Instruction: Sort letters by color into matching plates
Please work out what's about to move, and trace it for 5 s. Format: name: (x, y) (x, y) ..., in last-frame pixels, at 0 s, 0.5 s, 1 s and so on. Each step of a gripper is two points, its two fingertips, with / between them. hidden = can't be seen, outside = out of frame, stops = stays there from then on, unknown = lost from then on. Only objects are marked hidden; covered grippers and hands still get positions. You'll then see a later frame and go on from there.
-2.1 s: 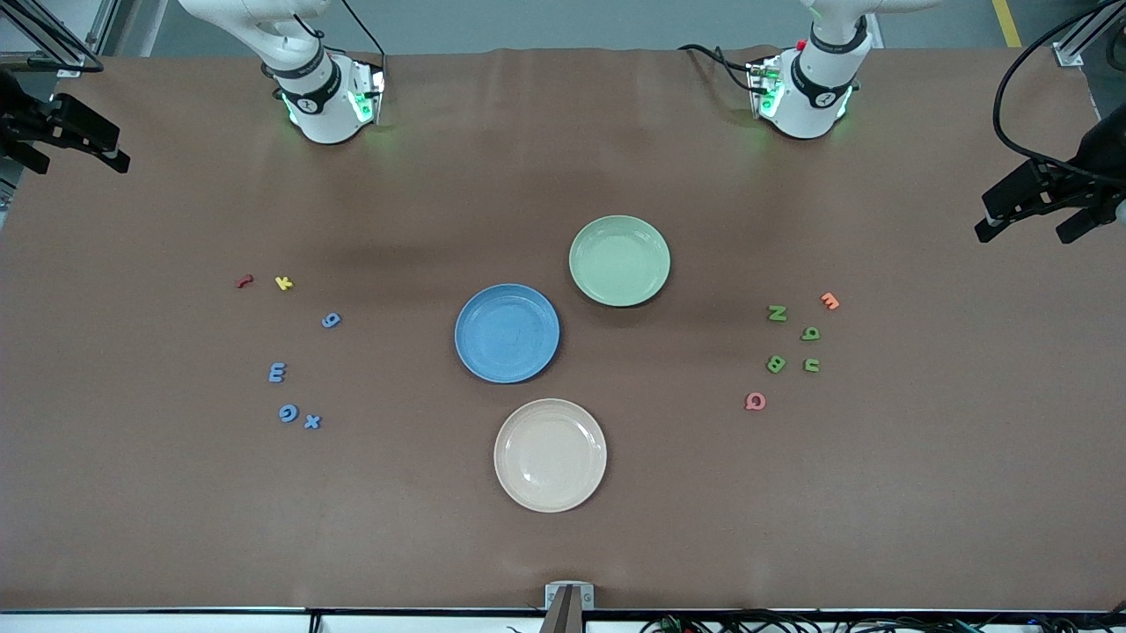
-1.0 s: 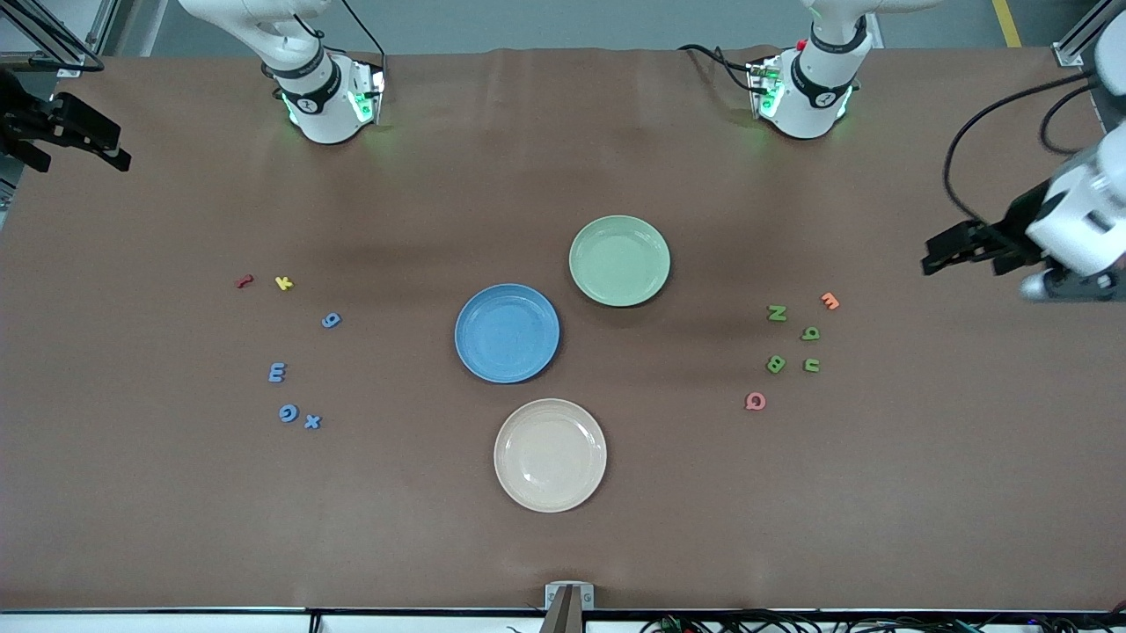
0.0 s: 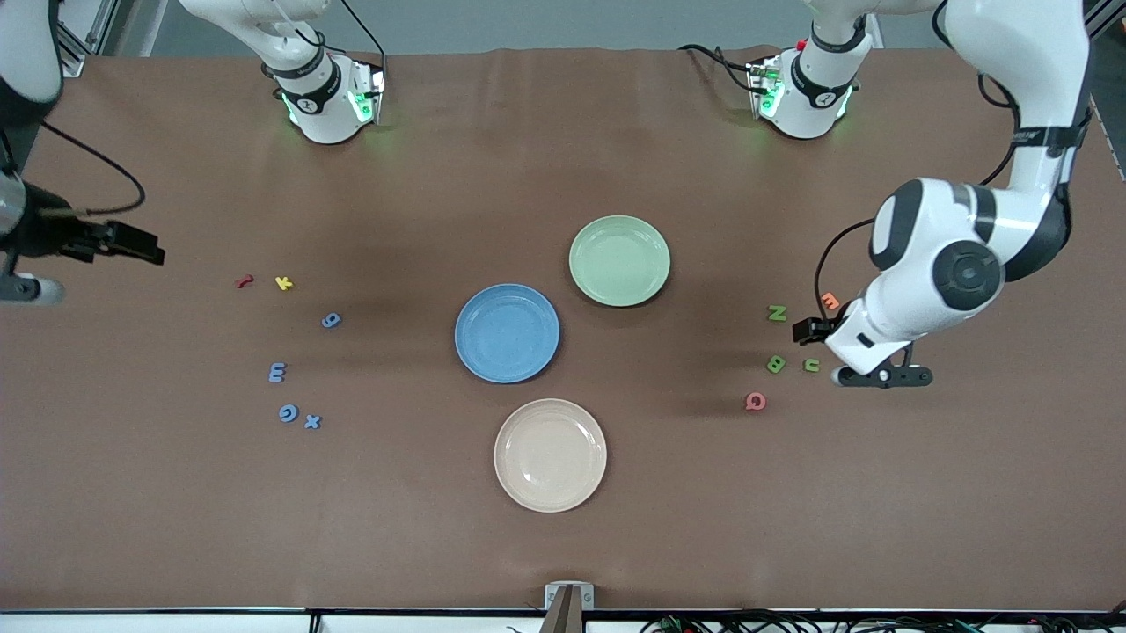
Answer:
robot's left gripper: (803, 341)/(857, 341) (781, 363)/(832, 361) (766, 368)/(812, 367) (757, 365)/(798, 364) (760, 363)/(791, 362) (763, 363)/(783, 362) (766, 364)/(778, 364) (766, 368)/(782, 367) (770, 378)/(787, 377) (767, 382)/(789, 378) (765, 386)/(788, 381)
robot's right gripper: (96, 256)/(161, 258) (157, 337)/(213, 339) (225, 368)/(273, 369) (251, 384)/(293, 385) (271, 396)/(298, 397) (275, 408)/(301, 409) (275, 412)/(302, 412) (273, 413)/(300, 413) (274, 417)/(301, 417) (279, 419)/(296, 419) (296, 413)/(314, 414)

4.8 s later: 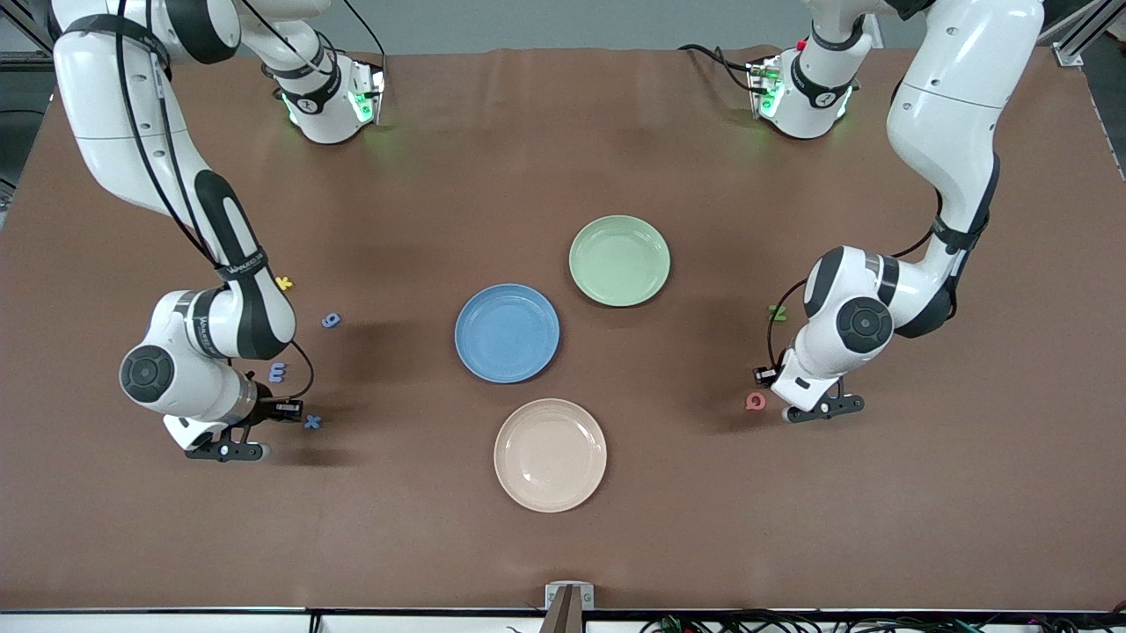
robot's left gripper: (765, 385)/(787, 380) (767, 386)/(789, 382) (771, 386)/(784, 383) (764, 369)/(779, 366) (695, 314)/(710, 311) (635, 262)/(650, 259) (617, 249)/(631, 246) (610, 242)/(623, 240) (611, 248)/(624, 245) (604, 251)/(634, 244) (655, 288)/(701, 281)
robot's right gripper: (281, 417)/(298, 417) (362, 398)/(379, 402) (464, 350)/(479, 358) (482, 335)/(496, 343) (466, 332)/(500, 352) (380, 372)/(425, 385) (309, 397)/(355, 401) (289, 415)/(335, 416) (301, 425)/(326, 426) stops

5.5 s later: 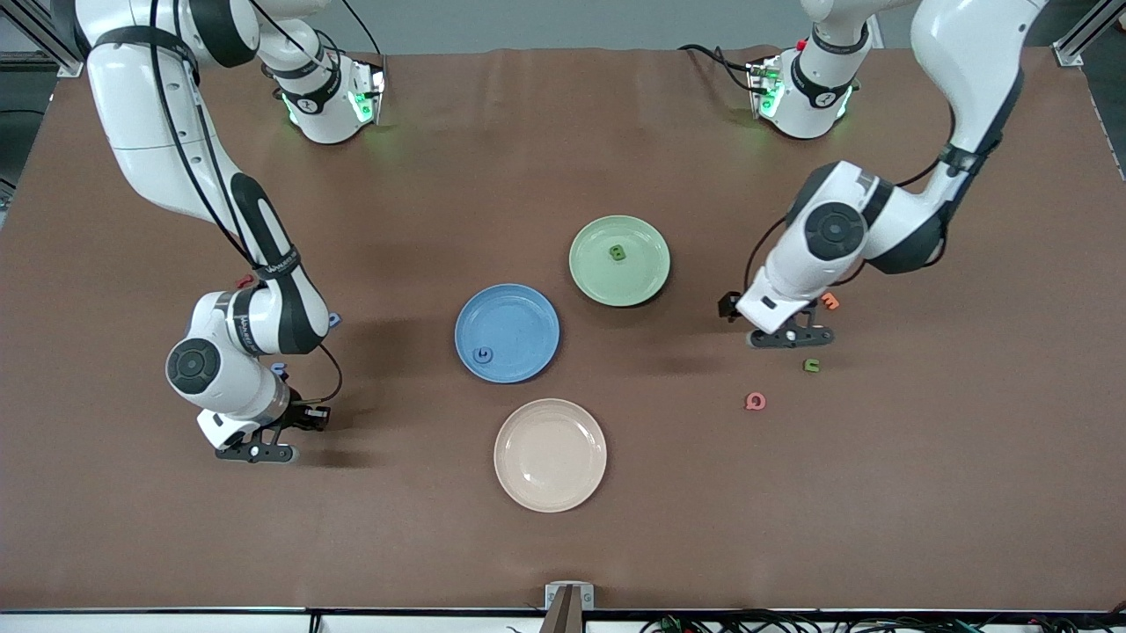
robot's left gripper: (731, 318)/(779, 316) (769, 330)/(818, 329) (780, 344)/(828, 343) (784, 357)/(831, 358) (789, 361)/(834, 363) (788, 362)/(829, 364) (792, 364)/(828, 365) (799, 369)/(822, 370) (804, 371)/(817, 371) (789, 365)/(803, 366) (744, 331)/(758, 329)
robot's right gripper: (307, 426)/(320, 427) (354, 406)/(367, 409) (470, 346)/(482, 351) (496, 322)/(517, 332) (454, 332)/(497, 350) (324, 357)/(372, 366) (251, 367)/(284, 368) (254, 376)/(281, 377) (258, 379)/(285, 380) stops

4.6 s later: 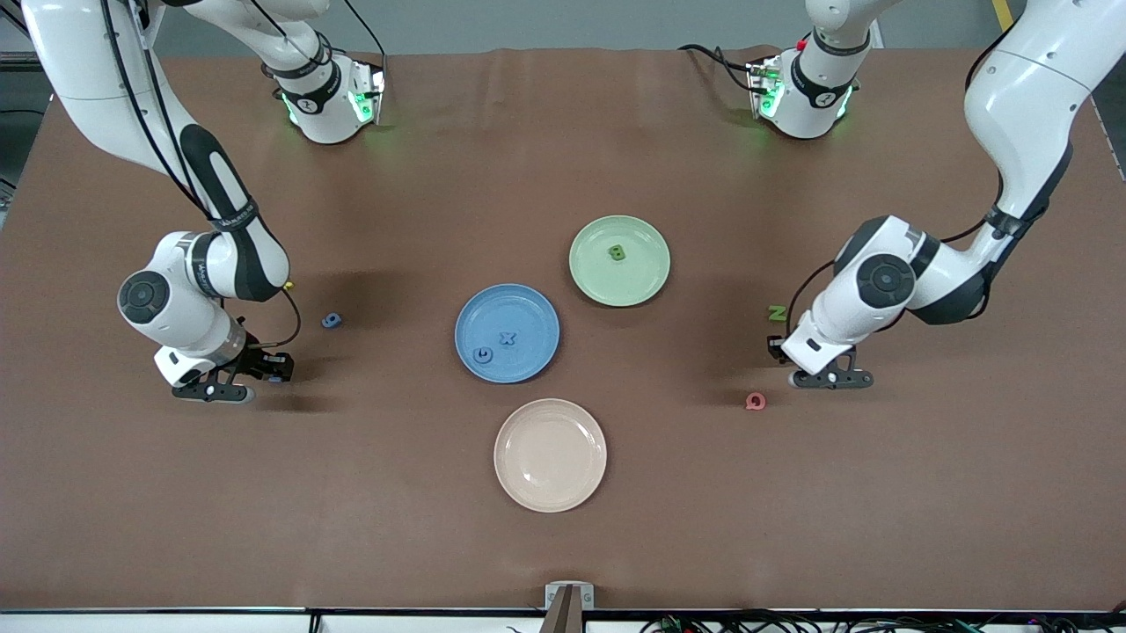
blue letter E: (276, 373) (276, 373) (276, 373) hidden hidden hidden (503, 327) stops
robot's left gripper: (782, 360)/(795, 360) (731, 320)/(745, 318) (664, 280)/(678, 277) (639, 267)/(652, 265) (630, 267)/(663, 261) (658, 289)/(701, 286) (722, 314)/(765, 311) (755, 317)/(797, 314) stops
robot's right gripper: (261, 376)/(288, 377) (266, 375)/(289, 376) (272, 376)/(285, 376) (327, 353)/(339, 356) (456, 307)/(468, 312) (472, 305)/(485, 312) (440, 307)/(480, 327) (359, 322)/(405, 335) (319, 322)/(364, 328) (296, 328)/(326, 331) (302, 325)/(331, 328)

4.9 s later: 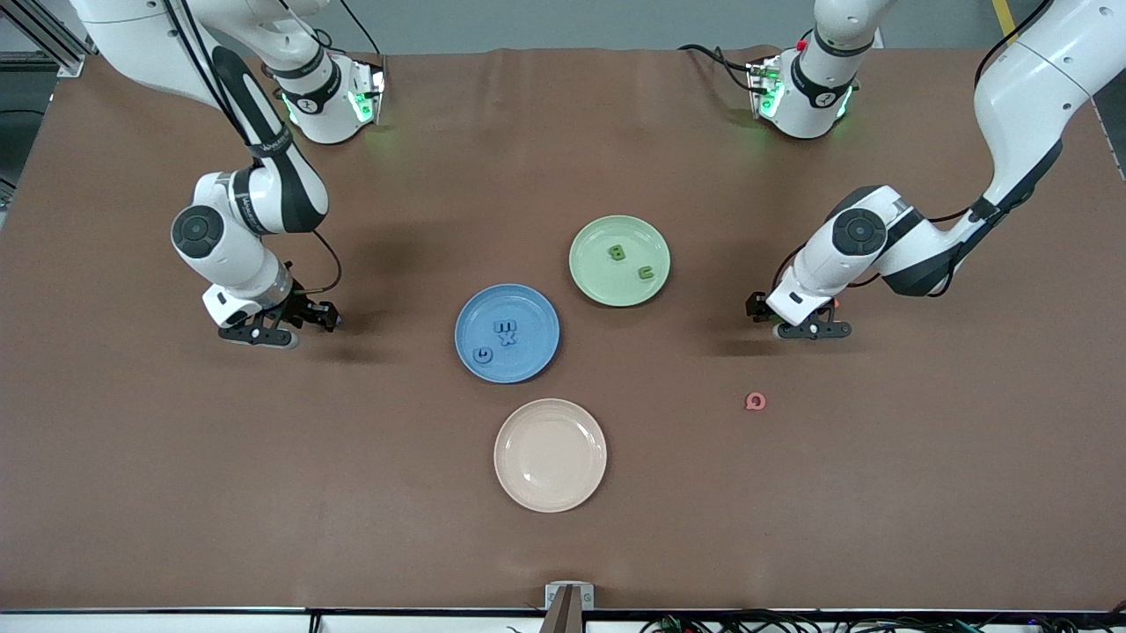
robot's left gripper: (756, 318)/(795, 318) (764, 321)/(781, 320) (760, 320)/(776, 320) (719, 302)/(736, 301) (640, 273)/(656, 270) (603, 271)/(619, 268) (589, 270)/(605, 267) (583, 270)/(608, 265) (587, 285)/(630, 275) (644, 312)/(688, 303) (716, 322)/(762, 317)
robot's right gripper: (301, 325)/(330, 328) (307, 325)/(336, 328) (310, 324)/(339, 327) (317, 323)/(346, 326) (319, 323)/(347, 326) (323, 324)/(345, 326) (333, 325)/(334, 325) (333, 325)/(334, 325) (326, 324)/(341, 325) (316, 312)/(357, 315) (322, 304)/(363, 307)

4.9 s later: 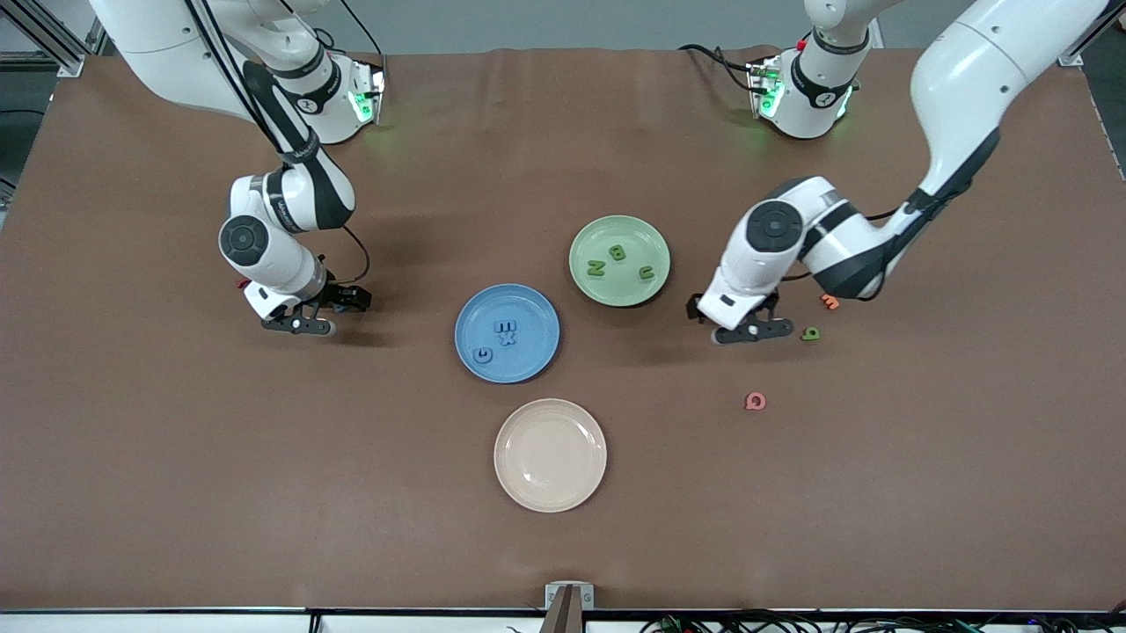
robot's left gripper: (701, 319)/(747, 313) (749, 329)/(795, 327) (776, 336)/(822, 334) (785, 341)/(829, 339) (787, 342)/(829, 339) (790, 341)/(824, 339) (798, 343)/(816, 342) (798, 343)/(815, 342) (766, 331)/(783, 330) (701, 296)/(717, 293) (638, 262)/(655, 258)
robot's right gripper: (321, 303)/(363, 307) (323, 304)/(361, 307) (329, 306)/(357, 308) (333, 307)/(354, 308) (336, 308)/(350, 309) (347, 314)/(361, 316) (441, 312)/(454, 316) (502, 325)/(513, 331) (524, 334)/(535, 340) (522, 330)/(547, 344) (497, 327)/(538, 348)

